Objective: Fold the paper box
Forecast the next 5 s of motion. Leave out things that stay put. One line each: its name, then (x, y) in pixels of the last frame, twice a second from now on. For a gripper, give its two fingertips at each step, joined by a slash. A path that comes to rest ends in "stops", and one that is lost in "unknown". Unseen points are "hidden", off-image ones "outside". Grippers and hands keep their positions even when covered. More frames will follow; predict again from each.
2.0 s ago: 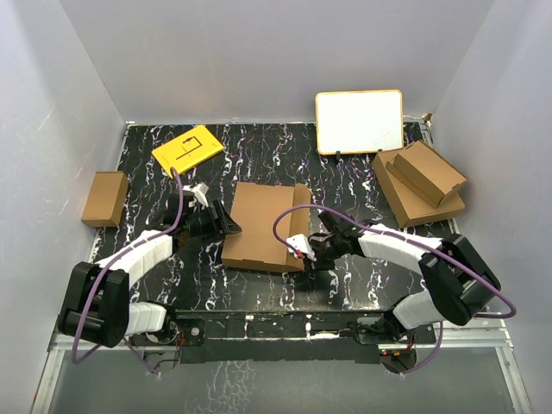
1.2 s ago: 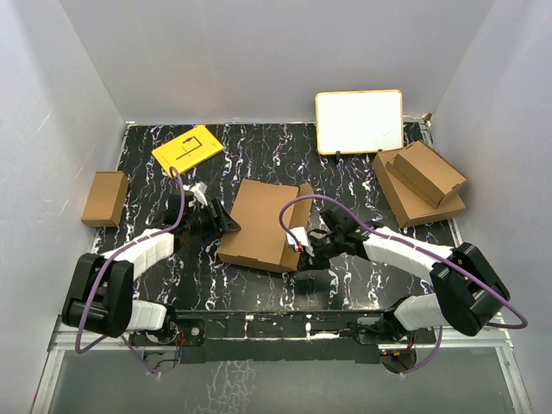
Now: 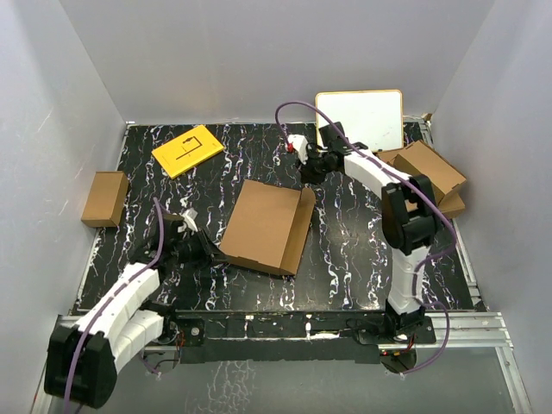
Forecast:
robot's left gripper: (227, 259)/(229, 258) (225, 250)/(229, 248) (222, 218)/(231, 214) (216, 180)/(234, 175) (208, 220)/(226, 205) (215, 249)/(224, 226) (220, 243)/(228, 221) (221, 236)/(228, 217) (222, 232)/(229, 215) (223, 228)/(229, 214) (223, 227)/(228, 214)
robot's right gripper: (301, 181)/(302, 180) (304, 201)/(304, 200) (317, 228)/(318, 226) (308, 240)/(308, 236) (307, 248)/(306, 240) (309, 262)/(305, 248) (309, 263)/(304, 249) stops

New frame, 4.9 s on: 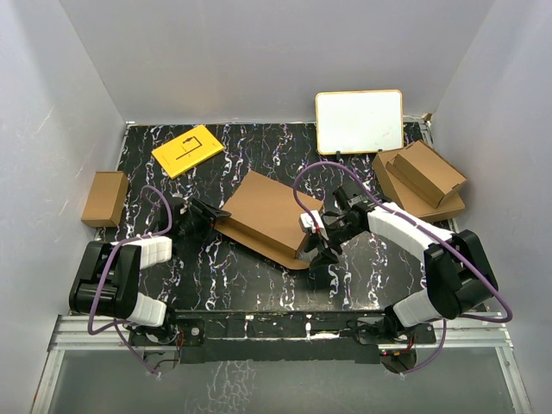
robot's right gripper: (309, 266)/(304, 253) (310, 271)/(304, 256) (308, 280)/(301, 269) (302, 277)/(296, 267) (299, 271)/(297, 266) (296, 273)/(295, 271) (293, 266)/(292, 265) (287, 262)/(286, 261) (283, 264)/(283, 263) (281, 265)/(280, 264) (278, 266)/(278, 265)

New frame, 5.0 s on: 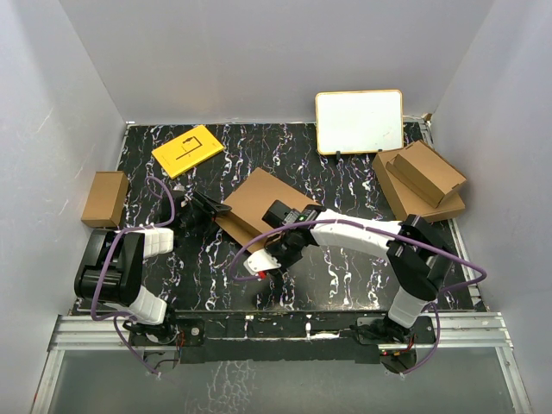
robot's left gripper: (224, 221)/(230, 209) (224, 221)/(230, 209) (224, 221)/(230, 209) (225, 222)/(231, 210) (226, 222)/(232, 210) (225, 226)/(233, 210) (221, 223)/(231, 202) (220, 236)/(230, 218) (238, 253)/(248, 235) (250, 254)/(261, 236) (258, 259)/(270, 240)
robot's right gripper: (278, 266)/(278, 266) (277, 266)/(276, 265) (279, 265)/(278, 264) (286, 257)/(285, 256) (291, 252)/(290, 250) (298, 234)/(294, 219) (316, 192)/(325, 177) (320, 184)/(329, 180) (318, 188)/(325, 187) (319, 192)/(323, 193) (318, 198)/(320, 199)

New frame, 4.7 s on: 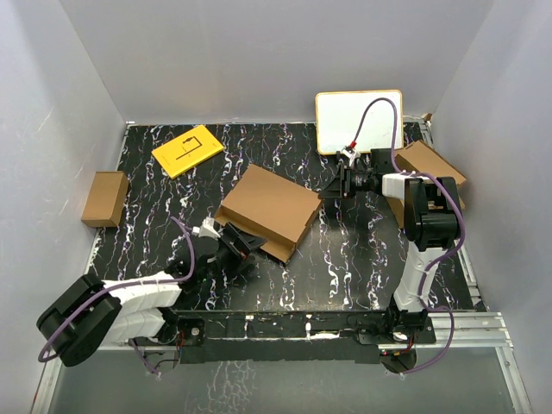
robot's left gripper: (254, 256)/(265, 239) (266, 258)/(278, 239) (277, 259)/(287, 240) (280, 256)/(287, 239) (280, 253)/(285, 241) (281, 252)/(286, 241) (281, 252)/(286, 241) (280, 252)/(285, 241) (278, 257)/(286, 242) (281, 255)/(287, 245) (280, 260)/(290, 244)

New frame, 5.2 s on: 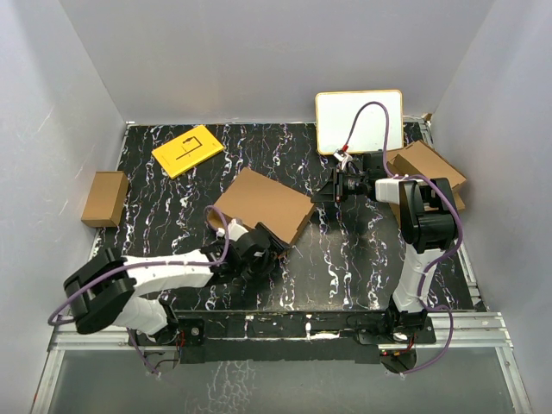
robot's left gripper: (272, 265)/(288, 245) (221, 229)/(239, 212) (200, 235)/(213, 214) (205, 231)/(215, 210) (206, 224)/(214, 205) (209, 215)/(213, 205) (210, 213)/(213, 205) (204, 224)/(213, 203) (248, 256)/(258, 234) (267, 260)/(279, 239) (275, 259)/(284, 241)

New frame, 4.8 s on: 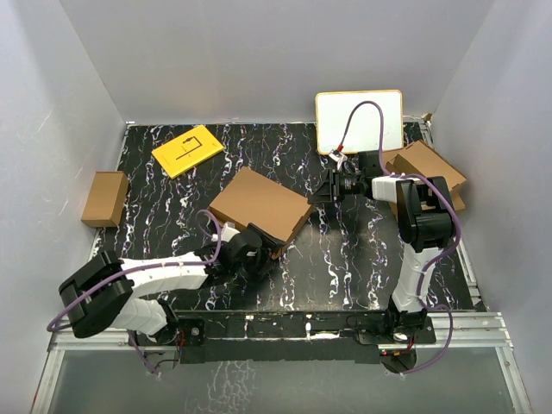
brown cardboard box: (260, 212) (260, 211) (259, 211) (258, 212) (258, 213) (256, 214) (257, 214) (257, 215) (263, 225) (270, 229) (270, 229)
robot's left gripper: (273, 262)/(284, 242) (276, 257)/(283, 242) (277, 254)/(282, 244) (278, 254)/(283, 244) (280, 254)/(285, 245) (277, 259)/(289, 244) (254, 248)/(259, 246) (217, 259)/(219, 258) (227, 232)/(229, 231) (218, 233)/(227, 230) (214, 221)/(216, 220)
robot's right gripper: (308, 201)/(310, 202) (308, 201)/(310, 202) (308, 201)/(309, 202) (308, 202)/(309, 202) (307, 201)/(309, 202) (305, 202)/(309, 202) (310, 190)/(317, 185) (289, 180)/(291, 177) (292, 219)/(294, 216) (306, 216)/(309, 211) (296, 188)/(297, 186)

